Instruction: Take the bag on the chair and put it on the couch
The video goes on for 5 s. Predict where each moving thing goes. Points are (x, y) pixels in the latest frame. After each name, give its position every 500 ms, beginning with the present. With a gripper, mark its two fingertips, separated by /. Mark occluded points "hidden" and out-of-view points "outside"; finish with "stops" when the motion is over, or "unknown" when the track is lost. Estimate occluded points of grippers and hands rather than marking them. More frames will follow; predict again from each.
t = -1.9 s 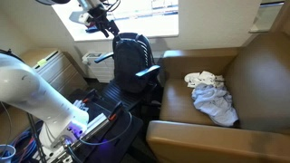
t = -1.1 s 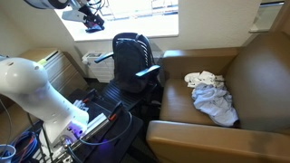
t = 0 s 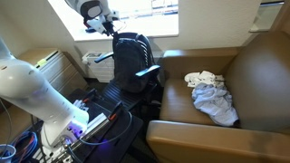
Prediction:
black backpack: (132, 65) (132, 65) (132, 65) (132, 65) (132, 65) (132, 65) (131, 64) (131, 63) (129, 53) (119, 32) (125, 20)
gripper: (117, 42)/(109, 37) (116, 44)/(110, 38) (118, 49)/(114, 42) (126, 44)/(124, 36) (127, 45)/(126, 37) (129, 47)/(128, 39) (130, 46)/(129, 42) (128, 43)/(128, 42) (122, 29)/(122, 29) (110, 1)/(110, 0) outside

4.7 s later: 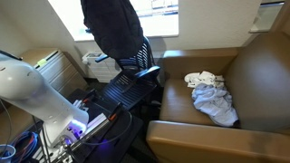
black backpack: (112, 19) (135, 20) (158, 21) (181, 24) (205, 51) (229, 78) (206, 76) (204, 96) (211, 95) (219, 93) (226, 91)
gripper: outside outside outside outside outside (213, 33)/(214, 32) (206, 39)/(207, 38) (202, 78)/(203, 78) (222, 75)/(223, 74) (230, 71)/(231, 71) (262, 58)/(263, 57)

